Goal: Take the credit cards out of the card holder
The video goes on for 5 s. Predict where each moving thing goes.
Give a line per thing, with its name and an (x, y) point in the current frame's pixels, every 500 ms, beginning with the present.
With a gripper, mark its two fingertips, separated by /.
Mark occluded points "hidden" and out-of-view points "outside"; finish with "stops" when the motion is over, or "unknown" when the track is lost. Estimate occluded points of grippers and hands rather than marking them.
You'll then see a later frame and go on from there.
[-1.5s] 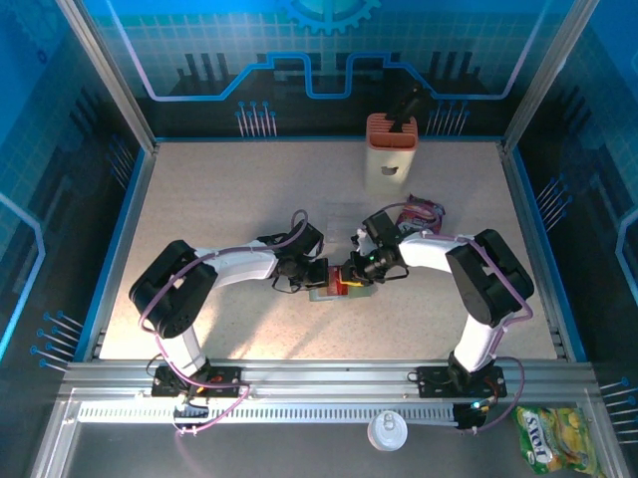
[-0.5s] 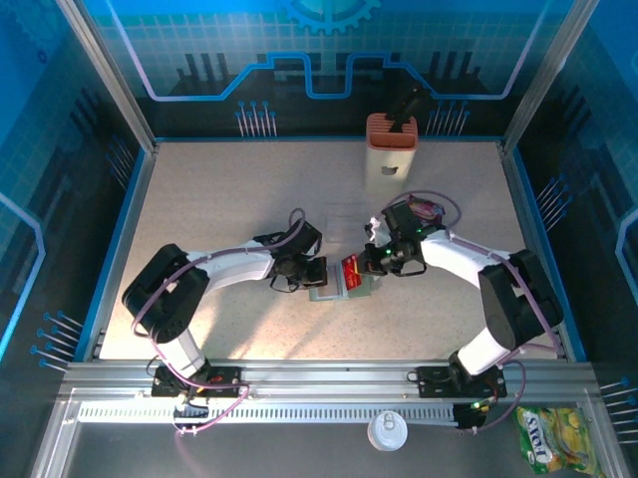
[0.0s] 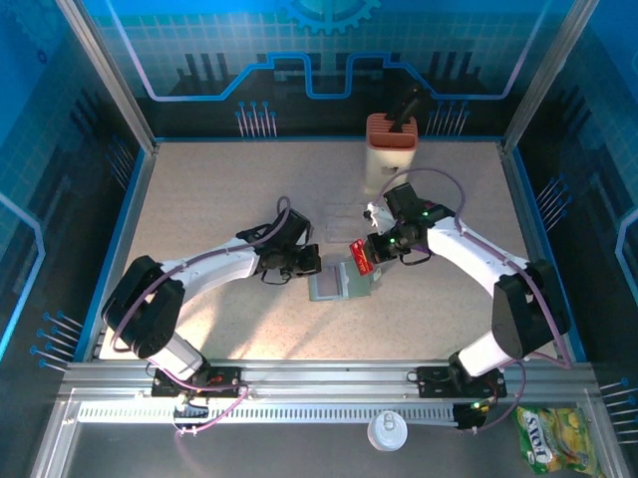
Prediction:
red credit card: (361, 257) (355, 242) (348, 226) (344, 218) (345, 227) (340, 241) stops
clear plastic tray: (345, 223) (345, 223) (345, 223) (345, 223) (345, 225) (340, 234) stops
robot's left gripper: (318, 269)/(318, 269) (308, 258)/(308, 258) (304, 261)/(304, 261) (301, 260)/(301, 260) (300, 258)/(300, 258) (295, 265)/(295, 265) (293, 267)/(293, 267) (294, 267)/(294, 266) (293, 269)/(293, 269) stops
robot's right gripper: (366, 256)/(367, 256) (363, 241)/(363, 241) (355, 226)/(355, 226) (347, 214)/(347, 214) (349, 225)/(349, 225) (343, 238)/(343, 238) (341, 244)/(340, 240) (342, 218)/(342, 218) (336, 222)/(336, 222) (338, 232)/(338, 232) (335, 225)/(335, 225)

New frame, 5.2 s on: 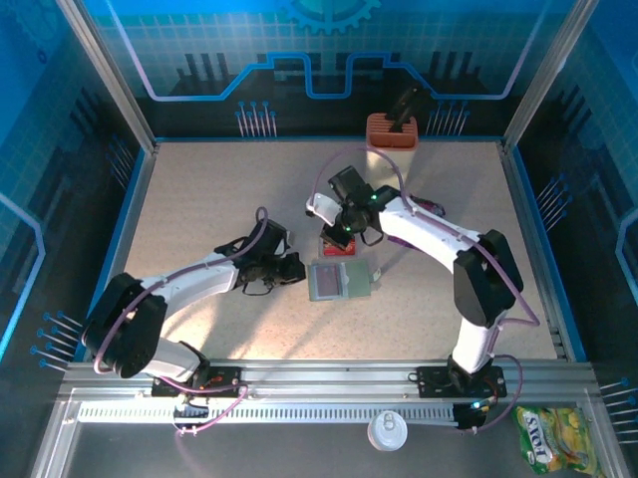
robot's left gripper: (303, 276)/(303, 276) (305, 279)/(306, 279) (308, 280)/(308, 280) (311, 286)/(312, 285) (312, 286)/(312, 286) (312, 286)/(312, 286) (312, 289)/(312, 289) (310, 287)/(310, 287) stops
robot's right gripper: (326, 236)/(326, 236) (327, 270)/(342, 265) (326, 250)/(344, 246) (324, 246)/(338, 243) (315, 245)/(324, 243) (307, 246)/(316, 245) (322, 269)/(332, 269) (325, 280)/(333, 281) (328, 278)/(335, 279) (332, 278)/(339, 279) (334, 279)/(340, 280)

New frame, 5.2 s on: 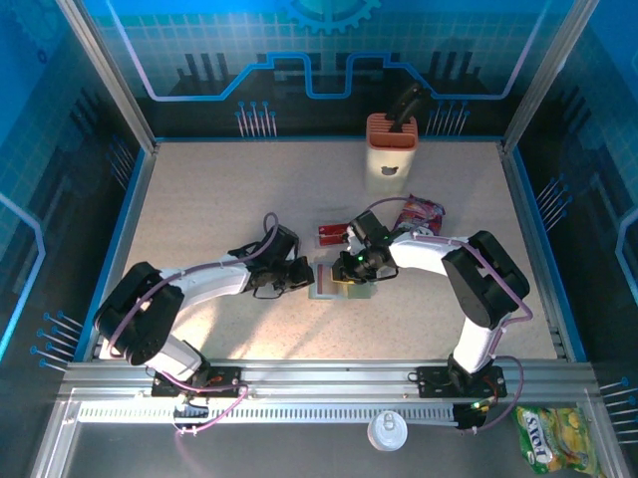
robot's left gripper: (310, 280)/(312, 280) (317, 278)/(324, 275) (321, 279)/(328, 276) (321, 280)/(328, 276) (319, 280)/(327, 275) (320, 280)/(326, 277) (321, 279)/(327, 276) (325, 278)/(332, 274) (322, 280)/(330, 276) (328, 270)/(337, 266) (323, 272)/(335, 268)

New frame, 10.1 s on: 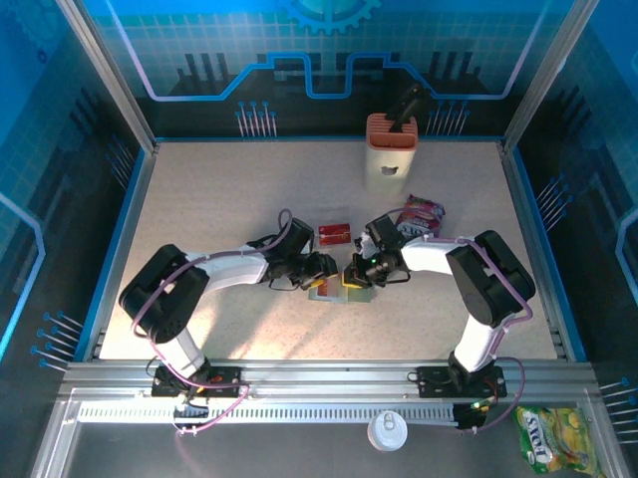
robot's left gripper: (323, 280)/(335, 274) (330, 282)/(339, 276) (333, 281)/(341, 276) (350, 275)/(362, 270) (358, 282)/(371, 276) (335, 273)/(346, 267) (319, 282)/(327, 279) (318, 284)/(322, 283) stops
robot's right gripper: (345, 284)/(346, 284) (345, 284)/(345, 284) (348, 279)/(353, 281) (378, 263)/(383, 266) (385, 268)/(390, 271) (358, 275)/(363, 278) (345, 277)/(350, 279) (337, 277)/(343, 279) stops

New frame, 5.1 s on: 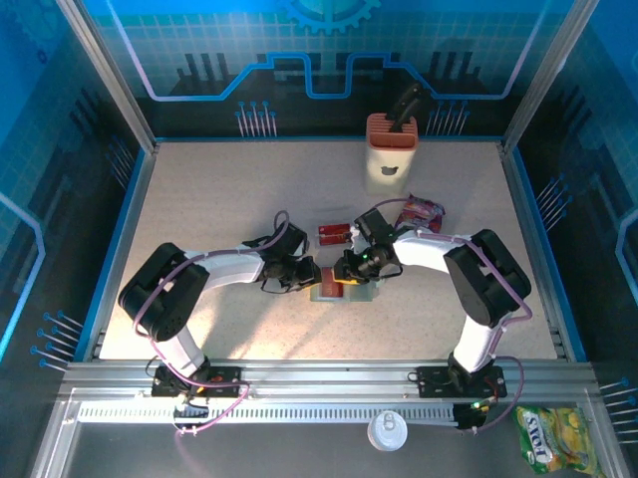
red credit card: (332, 282) (335, 282) (335, 282) (335, 283) (335, 283) (335, 283) (335, 283) (337, 279) (341, 269) (345, 259) (344, 250)
robot's left gripper: (315, 283)/(319, 282) (314, 281)/(318, 280) (325, 275)/(329, 273) (325, 281)/(328, 281) (323, 284)/(326, 284) (324, 285)/(324, 284) (324, 284)/(324, 284) (324, 285)/(324, 285) (322, 287)/(322, 287) (317, 284)/(321, 282) (309, 284)/(311, 284)
robot's right gripper: (336, 279)/(342, 281) (340, 278)/(347, 279) (342, 277)/(349, 278) (342, 280)/(349, 281) (340, 281)/(347, 283) (343, 283)/(349, 285) (339, 283)/(343, 285) (342, 282)/(343, 283) (352, 281)/(352, 281) (356, 261)/(356, 261) (352, 253)/(352, 253)

